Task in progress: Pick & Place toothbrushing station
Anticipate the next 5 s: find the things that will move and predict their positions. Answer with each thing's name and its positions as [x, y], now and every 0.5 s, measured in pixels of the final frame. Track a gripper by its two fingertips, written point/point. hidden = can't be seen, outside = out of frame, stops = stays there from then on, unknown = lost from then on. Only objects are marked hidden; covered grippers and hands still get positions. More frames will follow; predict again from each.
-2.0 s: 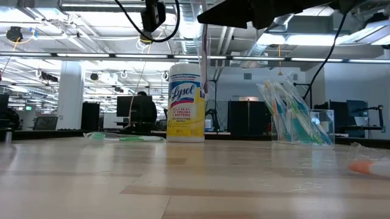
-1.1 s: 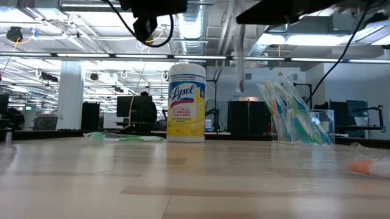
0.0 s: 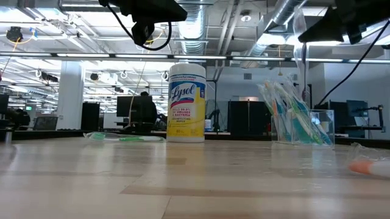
wrapped purple toothbrush: [302, 56] [307, 66] [311, 77] [315, 87] [317, 100] [317, 102] [315, 102] [311, 105] [308, 107] stops
robot's left gripper: [186, 18]/[186, 17] [186, 18]/[186, 17] [186, 18]/[186, 17] [186, 18]/[186, 17] [186, 18]/[186, 17] [185, 19]/[185, 19] [185, 19]/[185, 19] [180, 34]/[180, 34] [156, 71]/[158, 70] [131, 96]/[135, 97] [110, 115]/[114, 118]
robot's right gripper: [300, 39]/[300, 39] [306, 51]/[306, 51] [309, 60]/[309, 60] [309, 70]/[309, 70] [314, 84]/[314, 84] [313, 87]/[314, 87] [311, 88]/[314, 89] [309, 80]/[318, 83] [304, 68]/[310, 72] [293, 47]/[298, 53] [284, 41]/[288, 46]

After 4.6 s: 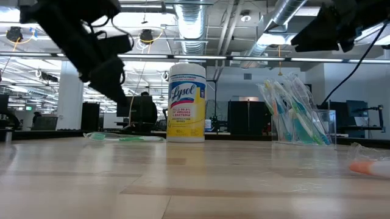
wrapped green toothbrush: [124, 137] [124, 137] [124, 137] [124, 137] [124, 137] [126, 138] [132, 134] [148, 117] [168, 97] [178, 91] [186, 89]
robot's left gripper: [125, 102]/[129, 104] [109, 117]/[112, 120] [98, 127]/[101, 130] [87, 134]/[92, 140] [83, 139]/[87, 144] [83, 144]/[83, 144] [95, 135]/[95, 135] [130, 100]/[130, 100] [151, 66]/[151, 66] [158, 75]/[158, 75] [163, 58]/[163, 58]
robot's right gripper: [291, 43]/[295, 49] [282, 41]/[286, 46] [280, 43]/[283, 48] [281, 43]/[283, 48] [280, 43]/[283, 48] [280, 44]/[283, 48] [278, 46]/[281, 50] [266, 53]/[269, 56] [231, 59]/[235, 59] [212, 68]/[215, 70] [208, 52]/[206, 56]

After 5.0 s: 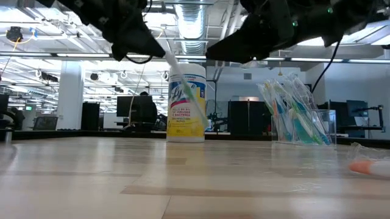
wrapped green toothbrush: [186, 89] [195, 77] [200, 63] [199, 65] [200, 68] [201, 67] [206, 62] [231, 54] [272, 49] [290, 48] [299, 54]
robot's left gripper: [164, 56]/[164, 56] [168, 38]/[168, 38] [174, 26]/[174, 26] [174, 25]/[174, 25] [174, 26]/[174, 26] [174, 30]/[174, 28] [172, 29]/[173, 25] [171, 27]/[172, 23] stops
robot's right gripper: [208, 52]/[206, 56] [200, 43]/[199, 46] [197, 46]/[197, 48] [182, 51]/[183, 52] [179, 48]/[179, 48] [179, 48]/[179, 48] [185, 50]/[185, 50] [210, 34]/[210, 34] [251, 13]/[251, 13] [274, 21]/[274, 21] [284, 35]/[284, 35]

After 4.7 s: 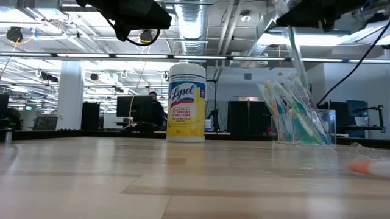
wrapped green toothbrush: [294, 49] [301, 57] [297, 60] [294, 60] [299, 66] [306, 79] [307, 86] [309, 92] [309, 99] [309, 103] [307, 105]
robot's right gripper: [277, 23]/[277, 23] [286, 39]/[286, 39] [288, 42]/[288, 42] [275, 35]/[275, 35] [285, 40]/[285, 40] [292, 58]/[292, 58] [293, 63]/[293, 63] [295, 69]/[295, 69] [294, 79]/[294, 79] [293, 87]/[293, 87] [290, 87]/[292, 87]

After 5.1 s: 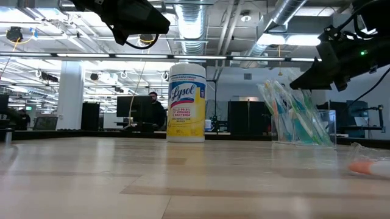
robot's right gripper: [290, 85]/[292, 87] [293, 77]/[295, 79] [292, 68]/[296, 71] outside outside outside outside outside outside outside/[370, 8] outside

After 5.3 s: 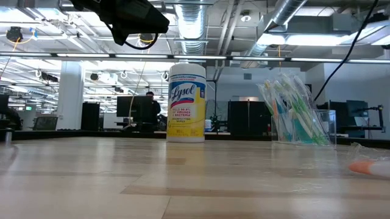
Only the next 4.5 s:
wrapped orange toothbrush: [374, 165] [374, 165] [373, 165] [373, 165] [374, 164] [360, 135] [341, 97] [312, 68] [288, 53] [279, 58]
robot's left gripper: [168, 29]/[169, 25] [168, 30]/[169, 25] [168, 30]/[169, 25] [168, 30]/[169, 25] [168, 30]/[169, 25] [168, 30]/[169, 25] [168, 28]/[169, 22] [188, 37]/[189, 30] [201, 59]/[201, 44] [230, 65]/[232, 40]
robot's right gripper: outside outside outside outside outside outside outside [350, 54]/[350, 54] [315, 53]/[315, 53] [306, 57]/[306, 57]

